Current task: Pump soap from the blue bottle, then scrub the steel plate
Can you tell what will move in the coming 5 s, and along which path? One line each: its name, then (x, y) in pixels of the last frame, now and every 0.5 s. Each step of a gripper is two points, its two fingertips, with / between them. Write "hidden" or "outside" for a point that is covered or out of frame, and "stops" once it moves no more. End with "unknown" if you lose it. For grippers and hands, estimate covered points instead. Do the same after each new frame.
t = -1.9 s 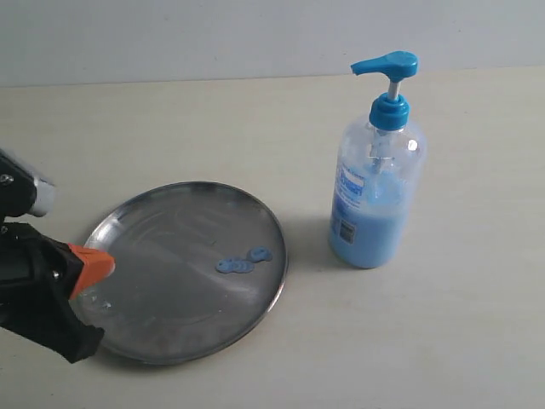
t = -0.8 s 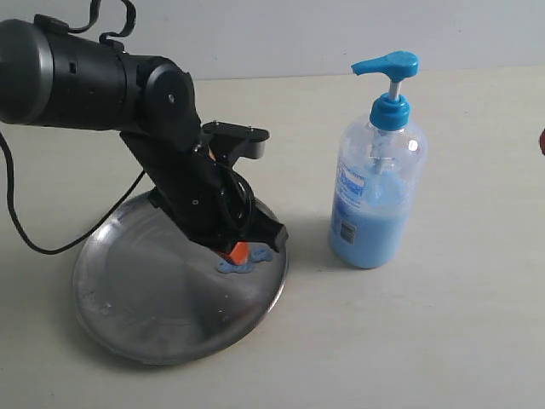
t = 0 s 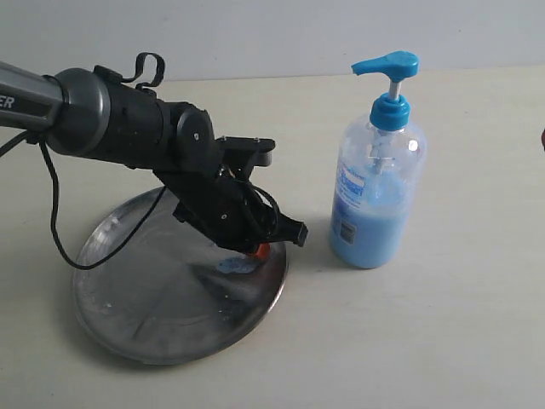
robot's left gripper: (271, 257)/(272, 257) (263, 262)/(263, 262) (242, 267)/(243, 267) (226, 263)/(227, 264) (235, 282)/(236, 283) (265, 265)/(266, 266) (264, 259)/(265, 259) (238, 256)/(238, 256) (226, 257)/(227, 258) (248, 281)/(249, 281) (264, 251)/(265, 251)

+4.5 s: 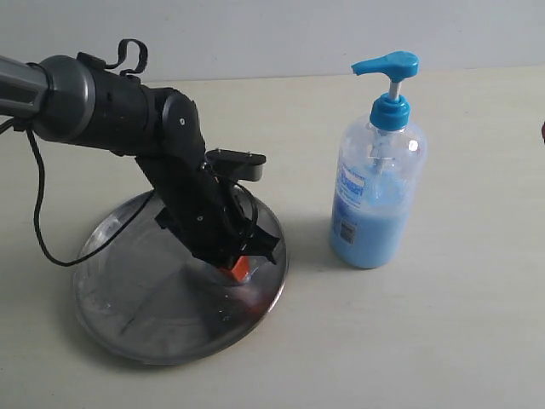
robot's left gripper: (248, 281)/(249, 281) (264, 251)/(265, 251) (259, 274)/(260, 274) (234, 262)/(235, 262) (231, 246)/(232, 246) (216, 238)/(217, 239) (210, 246)/(211, 247) (215, 258)/(216, 258) (257, 278)/(258, 278) (274, 262)/(275, 263) (241, 249)/(242, 249)

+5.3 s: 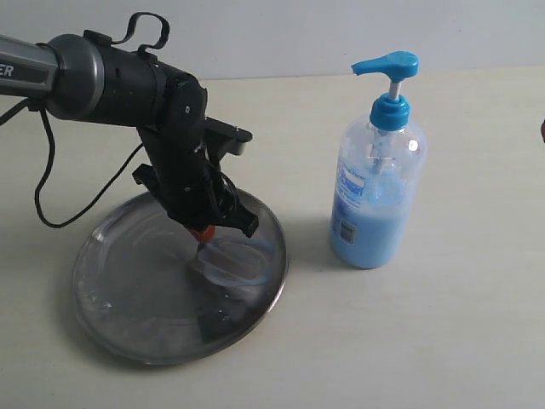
robot's left gripper: (214, 238)/(215, 238) (210, 236)/(211, 237) (213, 250)/(214, 250) (224, 265)/(225, 265) (240, 277)/(241, 277) (270, 271)/(271, 272) (272, 254)/(273, 254) (222, 249)/(223, 249) (205, 256)/(205, 256) (235, 278)/(236, 278) (278, 282)/(279, 282)

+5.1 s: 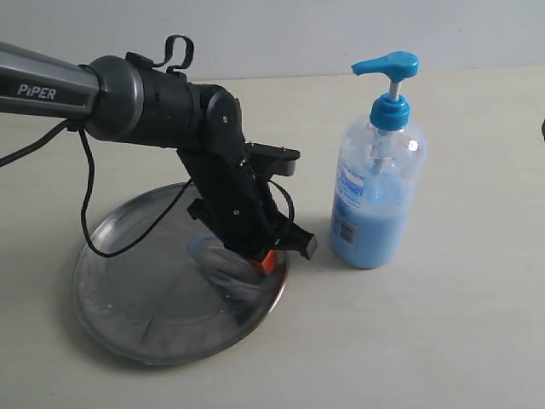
robot's left gripper: (273, 275)/(274, 275) (225, 252)/(225, 252) (222, 196)/(223, 196) (197, 140)/(198, 141) (120, 151)/(121, 152) outside outside outside outside outside outside
robot's right gripper: outside outside outside (464, 175)/(465, 174) (428, 207)/(429, 207) (400, 230)/(401, 229) (398, 225)/(399, 224) stops

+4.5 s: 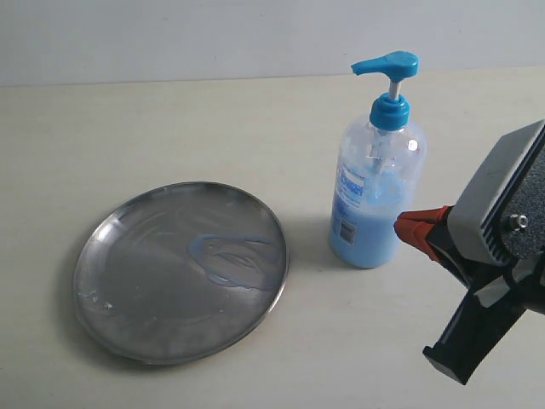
robot's right gripper: (397, 225)/(398, 224) (397, 225)/(398, 224) (397, 225)/(398, 224) (397, 225)/(398, 224) (397, 225)/(398, 224) (400, 223)/(401, 222) (451, 181)/(452, 181) outside outside outside outside

